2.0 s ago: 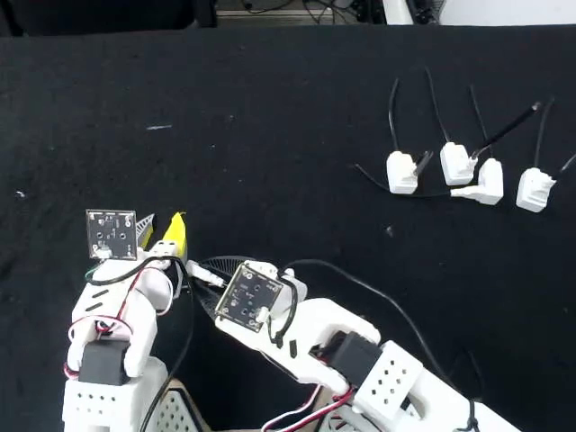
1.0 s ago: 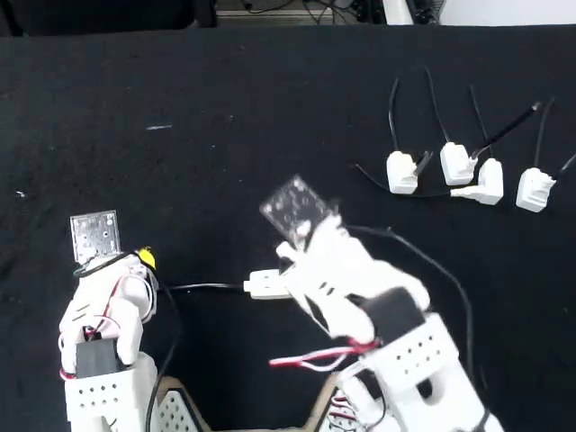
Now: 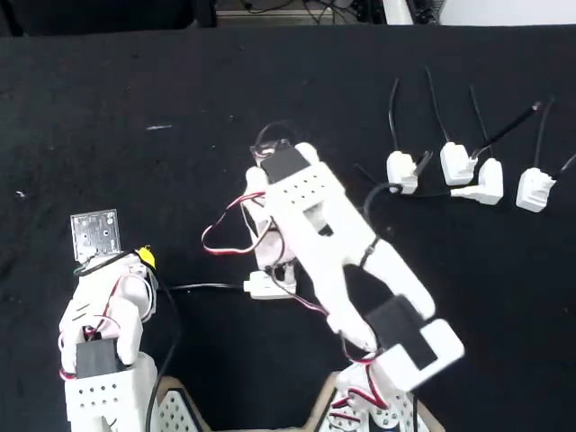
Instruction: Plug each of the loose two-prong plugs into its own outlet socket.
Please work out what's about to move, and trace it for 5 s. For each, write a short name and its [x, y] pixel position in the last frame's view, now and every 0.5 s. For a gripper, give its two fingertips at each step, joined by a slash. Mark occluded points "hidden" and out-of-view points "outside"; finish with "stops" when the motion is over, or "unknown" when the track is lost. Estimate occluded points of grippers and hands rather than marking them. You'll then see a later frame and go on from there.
white outlet socket with black cord: [270, 285] [270, 285] [270, 285] [270, 285] [270, 285] [270, 285] [268, 285] [265, 283] [263, 273] [259, 269] [255, 271]
white two-prong plug with black cord: [285, 273] [285, 273] [285, 273] [285, 273] [285, 273] [285, 273] [284, 272] [281, 270] [276, 258] [274, 251] hidden
left gripper: [121, 255]/[146, 247] [121, 255]/[146, 247] [121, 255]/[146, 247] [121, 255]/[146, 247] [121, 255]/[146, 247] [121, 255]/[146, 247] [121, 255]/[146, 247] [121, 255]/[146, 247] [121, 255]/[146, 247] [114, 253]/[138, 245] [99, 250]/[124, 243]
right gripper: [269, 262]/[290, 236] [270, 273]/[285, 245] [270, 285]/[281, 255] [271, 292]/[277, 263] [270, 293]/[274, 266] [270, 293]/[271, 270] [269, 292]/[268, 271] [266, 290]/[264, 271] [268, 281]/[258, 262] [266, 277]/[252, 259] [268, 274]/[260, 256]

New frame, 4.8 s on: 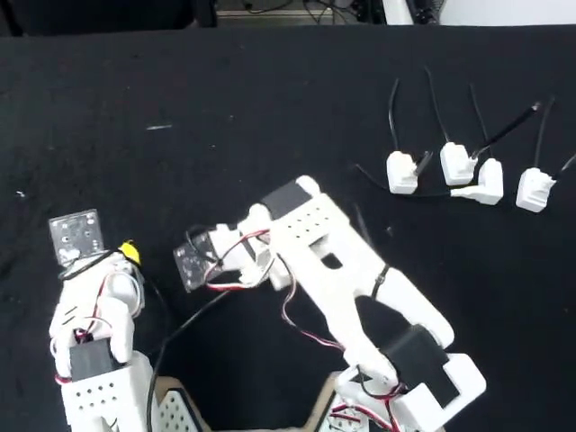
white outlet socket with black cord: [255, 271] hidden [373, 160] [376, 170] [367, 182] [364, 184] hidden hidden hidden hidden [364, 184]
white two-prong plug with black cord: hidden hidden [380, 178] [377, 187] [361, 201] [356, 203] hidden [356, 203] stops
left gripper: [103, 249]/[127, 242] [94, 251]/[119, 243] [91, 252]/[115, 244] [91, 252]/[115, 244] [91, 252]/[115, 244] [92, 253]/[110, 248] [115, 259]/[127, 256] [131, 269]/[142, 266] [134, 275]/[146, 273] [136, 280]/[148, 278] [138, 284]/[149, 283]
right gripper: [262, 279]/[248, 261] [277, 267]/[277, 249] [332, 202]/[347, 193] [366, 162]/[393, 158] [374, 132]/[406, 128] [362, 133]/[394, 126] [357, 168]/[385, 160] [357, 211]/[376, 205] [358, 236]/[373, 232] [359, 258]/[371, 254] [359, 275]/[370, 273]

